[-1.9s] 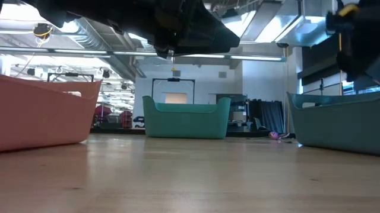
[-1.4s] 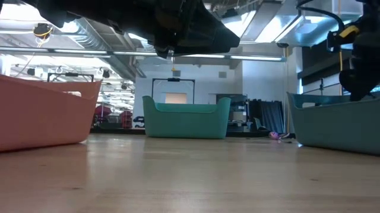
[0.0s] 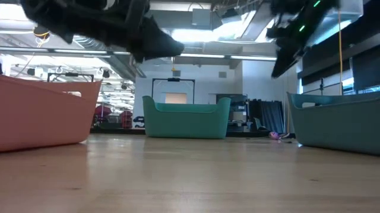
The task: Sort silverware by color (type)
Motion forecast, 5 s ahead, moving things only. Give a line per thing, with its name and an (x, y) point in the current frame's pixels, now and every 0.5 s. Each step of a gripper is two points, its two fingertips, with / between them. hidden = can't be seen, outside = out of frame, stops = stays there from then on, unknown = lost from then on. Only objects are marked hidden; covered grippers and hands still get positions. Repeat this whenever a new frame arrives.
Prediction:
dark metal spoon: (266, 137) (266, 137) (266, 137) (266, 137) (264, 132) (255, 120) (254, 76) (301, 57) (324, 89) hidden hidden
robot's left gripper: (182, 51)/(184, 48) (164, 77)/(166, 75) (164, 76)/(165, 75) (164, 76)/(165, 75) (164, 76)/(166, 75) (164, 76)/(166, 74) (164, 76)/(166, 74) (164, 75)/(165, 73) (165, 71)/(167, 68) stops
robot's right gripper: (273, 77)/(275, 77) (260, 112)/(261, 111) (263, 133)/(263, 131) (265, 140)/(265, 138) (264, 140)/(264, 140) (250, 120)/(250, 120) (249, 75)/(249, 75) (291, 56)/(291, 56) (334, 83)/(334, 83) (347, 119)/(347, 119) (355, 102)/(355, 105)

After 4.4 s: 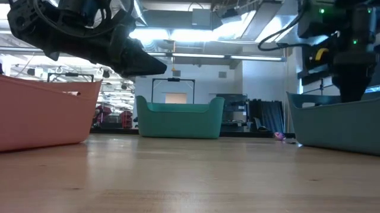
iridescent purple-green spoon: (284, 138) (284, 138) (284, 138) (284, 138) (284, 138) (284, 138) (284, 138) (284, 138) (283, 139) (281, 139) (274, 136)
robot's right gripper: (347, 114)/(347, 114) (353, 117)/(353, 118) (277, 49)/(280, 53) (271, 86)/(276, 86) (271, 100)/(277, 100) (272, 117)/(282, 116) (271, 124)/(282, 124) (273, 131)/(284, 130) (277, 142)/(285, 140) (279, 142)/(282, 142) (279, 142)/(279, 142)

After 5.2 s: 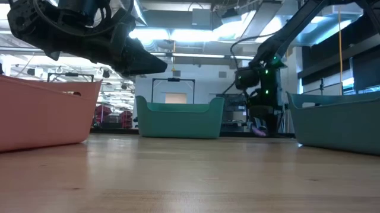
iridescent purple-green spoon: (271, 135) (265, 118) (246, 89) (212, 68) (188, 63) (181, 60) (177, 54) (162, 40) (107, 38) (52, 37) hidden
robot's left gripper: (166, 69)/(167, 67) (167, 69)/(169, 67) (174, 60)/(177, 56) (175, 51)/(179, 44) (172, 45)/(176, 38) (172, 43)/(178, 35) (177, 37)/(177, 36) (164, 21)/(164, 21) outside (81, 28)/(81, 28) (30, 85)/(30, 85)
robot's right gripper: (273, 136)/(273, 136) (264, 117)/(264, 117) (244, 87)/(244, 87) (205, 59)/(206, 59) (183, 62)/(183, 62) (178, 57)/(178, 57) (172, 51)/(173, 51) (187, 15)/(187, 18) (196, 34)/(195, 38) (184, 52)/(184, 55) (187, 55)/(187, 58)

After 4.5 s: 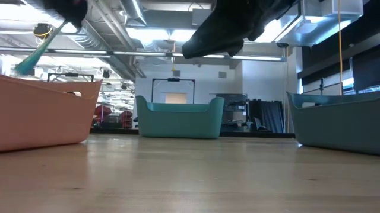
pink plastic bin: (45, 113) (45, 113) (45, 113) (45, 113) (45, 113) (45, 110) (46, 105) stops
robot's left gripper: (81, 28)/(81, 28) (30, 85)/(30, 85) (23, 99)/(22, 98) (51, 37)/(46, 28) outside outside outside outside outside outside outside
robot's right gripper: (184, 52)/(184, 55) (187, 55)/(187, 58) (188, 57)/(188, 60) (188, 58)/(188, 61) (191, 57)/(190, 61) (191, 59)/(191, 62) (190, 59)/(190, 62) (191, 60)/(191, 63) stops

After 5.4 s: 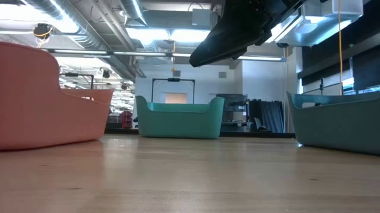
robot's left gripper: outside outside outside outside (80, 34)/(80, 33) (58, 88)/(58, 88) (51, 103)/(52, 104) (80, 56)/(80, 52) (113, 16)/(109, 9) (120, 19)/(116, 13) (122, 22)/(119, 16)
robot's right gripper: (192, 61)/(192, 64) (192, 61)/(192, 64) (192, 54)/(191, 58) (216, 22)/(211, 29) (265, 38)/(258, 44) (307, 57)/(296, 62) (304, 114)/(294, 114) outside outside outside outside

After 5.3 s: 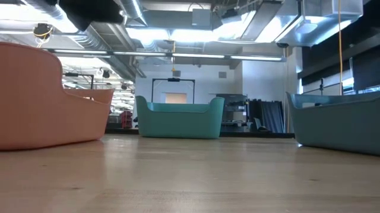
iridescent spoon with coppery bowl: hidden (233, 39) (215, 39) (210, 41) (206, 43) (199, 43) (196, 42) (194, 40) (185, 39) (176, 39) (171, 38)
robot's left gripper: (123, 21)/(119, 13) (147, 7)/outside (173, 13)/(175, 3) outside (190, 10)/(194, 6) (196, 4)/(197, 3) (196, 7)/(196, 7) (182, 6)/(181, 4) (186, 2)/outside outside outside
robot's right gripper: outside (226, 33)/(226, 33) (208, 35)/(208, 35) (205, 38)/(205, 38) (202, 42)/(202, 42) (197, 40)/(197, 40) (196, 40)/(196, 40) (193, 36)/(193, 36) (186, 34)/(186, 34) (178, 35)/(178, 35) (176, 31)/(177, 32)

